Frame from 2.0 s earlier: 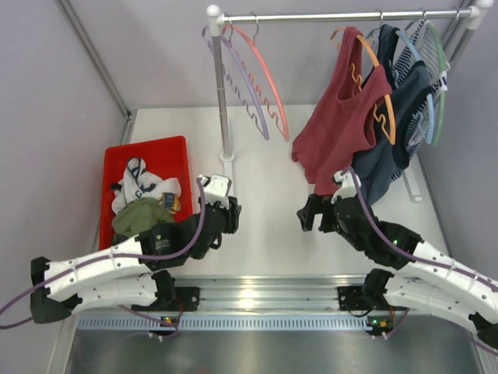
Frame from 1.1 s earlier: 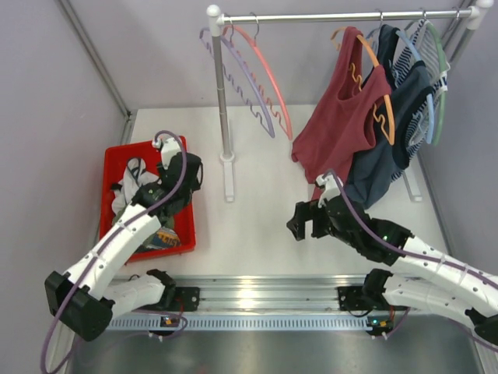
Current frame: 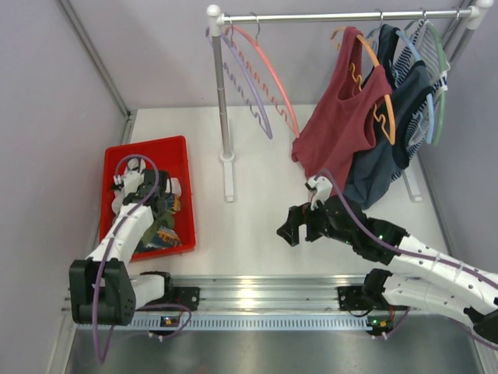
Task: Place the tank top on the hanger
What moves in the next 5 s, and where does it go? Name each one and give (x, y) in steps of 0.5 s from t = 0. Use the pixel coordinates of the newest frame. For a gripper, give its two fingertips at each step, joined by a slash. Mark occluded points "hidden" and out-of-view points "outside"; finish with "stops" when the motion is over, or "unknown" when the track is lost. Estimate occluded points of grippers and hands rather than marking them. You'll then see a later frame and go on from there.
green tank top: (145, 224) (160, 191) (183, 169) (230, 209) (278, 215) (275, 212) (275, 215) (274, 215) (273, 212) (286, 227) (288, 228)
robot's left gripper: (147, 218)/(147, 218) (146, 169)/(146, 169) (154, 120)/(154, 120) (248, 179)/(248, 179) (268, 167)/(268, 167) (260, 161)/(260, 161) (262, 173)/(264, 173) (260, 174)/(266, 174) (248, 175)/(258, 177) (241, 197)/(249, 198) (261, 255)/(271, 259)
robot's right gripper: (278, 231)/(300, 220) (276, 229)/(298, 218) (276, 213)/(299, 200) (283, 208)/(308, 196) (297, 213)/(321, 203) (291, 236)/(313, 225) (280, 273)/(296, 260) (280, 265)/(281, 264) (292, 225)/(292, 225) (313, 201)/(313, 201) (317, 203)/(317, 203)

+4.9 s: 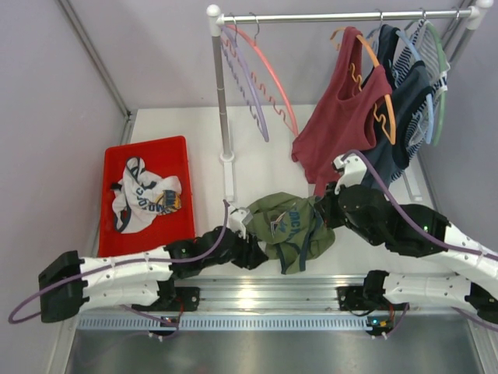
green tank top: (289, 228) (287, 228) (286, 228) (283, 203) (283, 193) (285, 222) (277, 229) stops
pink hanger: (265, 76) (263, 78) (262, 78) (261, 78) (259, 79) (258, 80) stops
robot's left gripper: (258, 252)/(267, 257) (279, 265)/(291, 272) (292, 269)/(292, 269) (258, 184)/(258, 184) (234, 130)/(234, 130) (249, 205)/(249, 205) (233, 214)/(233, 214) (234, 214)/(234, 214) (230, 211)/(237, 211) (219, 168)/(229, 168) (215, 163)/(226, 163)
robot's right gripper: (317, 203)/(317, 203) (316, 206)/(316, 206) (318, 206)/(318, 206) (336, 176)/(336, 176) (345, 114)/(345, 114) (327, 223)/(327, 223) (299, 219)/(302, 219) (317, 214)/(328, 215) (316, 228)/(326, 229) (315, 215)/(326, 215) (288, 119)/(308, 119)

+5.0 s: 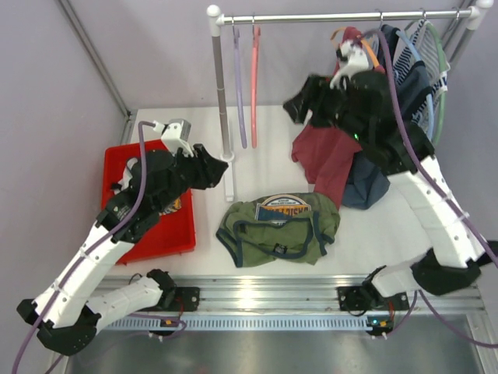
pink hanger: (254, 80) (254, 80) (257, 80) (259, 79) (261, 79) (268, 77) (280, 69) (299, 79) (331, 147) (332, 215) (326, 235)
robot's left gripper: (215, 163)/(226, 163) (209, 171)/(220, 171) (206, 176)/(217, 176) (204, 179)/(215, 179) (204, 181)/(215, 181) (205, 182)/(215, 183) (207, 187)/(217, 188) (218, 196)/(228, 196) (231, 222)/(240, 222) (231, 232)/(241, 232) (232, 232)/(238, 232)
robot's right gripper: (285, 105)/(307, 105) (253, 59)/(285, 58) (247, 75)/(271, 72) (255, 80)/(272, 78) (259, 87)/(268, 85) (266, 85)/(269, 85) (281, 76)/(283, 75) (299, 85)/(302, 85) (339, 156)/(342, 156) (342, 223)/(344, 222) (337, 242)/(339, 241)

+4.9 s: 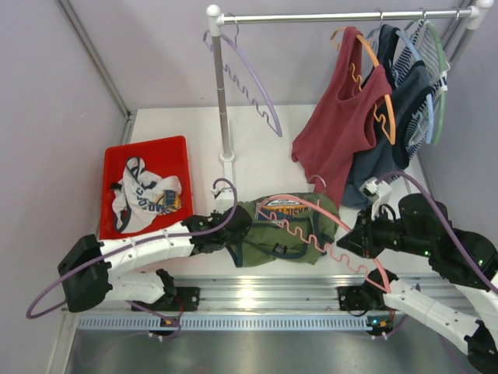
pink hanger: (327, 234) (322, 239) (309, 234) (295, 234) (290, 224) (281, 230) (278, 228) (276, 228) (276, 228) (272, 227) (269, 227)
robot's left gripper: (231, 233)/(239, 233) (239, 223)/(239, 223) (247, 219)/(247, 219) (254, 207)/(254, 207) (257, 215)/(257, 215) (250, 199)/(255, 203) (250, 205)/(259, 212) (263, 198)/(272, 205) (269, 203)/(271, 204) (269, 206)/(269, 206) (267, 206)/(267, 206)
robot's right gripper: (338, 241)/(339, 240) (332, 246)/(333, 244) (319, 239)/(321, 238) (308, 242)/(309, 240) (302, 232)/(303, 230) (291, 240)/(292, 238) (288, 237)/(289, 236) (287, 236)/(288, 234) (287, 237)/(288, 236) (288, 235)/(297, 228) (309, 226)/(320, 224)

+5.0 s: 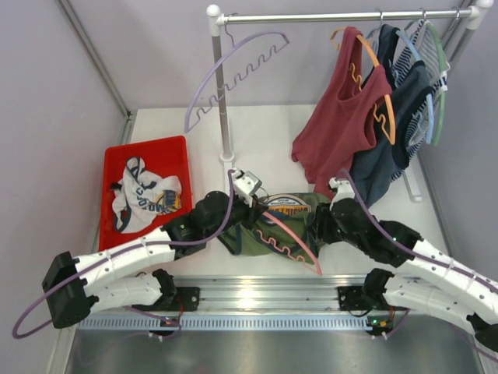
pink hanger: (269, 227) (269, 227) (265, 220) (257, 213) (254, 209) (254, 210) (258, 210) (258, 209) (262, 212) (267, 211) (268, 212)
robot's left gripper: (267, 206)/(267, 206) (267, 206)/(267, 206) (261, 199)/(261, 199) (249, 187)/(249, 187) (245, 186)/(245, 186) (248, 189)/(248, 189) (252, 187)/(252, 187) (244, 184)/(244, 184) (256, 191)/(256, 191) (257, 188)/(257, 188) (254, 187)/(254, 187)
robot's right gripper: (309, 227)/(320, 226) (308, 242)/(318, 242) (314, 238)/(314, 238) (323, 238)/(323, 238) (331, 222)/(331, 222) (316, 214)/(316, 214) (304, 197)/(304, 197) (310, 191)/(310, 191) (297, 184)/(297, 184) (307, 192)/(307, 192) (325, 209)/(327, 209)

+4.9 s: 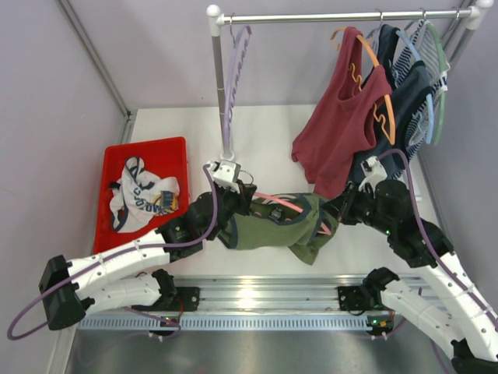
green tank top: (282, 224) (282, 224) (282, 224) (282, 224) (283, 224) (282, 224) (280, 223) (278, 221) (285, 208) (293, 195) (297, 194)
pink hanger: (268, 211) (268, 213) (268, 215) (270, 214) (277, 215) (282, 215) (284, 217) (288, 218) (302, 195) (316, 172) (322, 170)
robot's left gripper: (254, 186)/(254, 186) (254, 188)/(254, 188) (259, 189)/(259, 189) (262, 189)/(262, 189) (270, 190)/(270, 190) (276, 189)/(276, 189) (279, 188)/(279, 188) (275, 179)/(285, 185) (256, 161)/(267, 167) (238, 149)/(248, 155) (235, 151)/(246, 157)
robot's right gripper: (322, 205)/(323, 205) (324, 212)/(333, 212) (302, 218)/(311, 216) (308, 212)/(308, 212) (295, 200)/(306, 198) (288, 207)/(302, 197) (288, 216)/(292, 212) (293, 217)/(295, 215) (307, 211)/(309, 209) (321, 172)/(323, 171) (322, 187)/(325, 186)

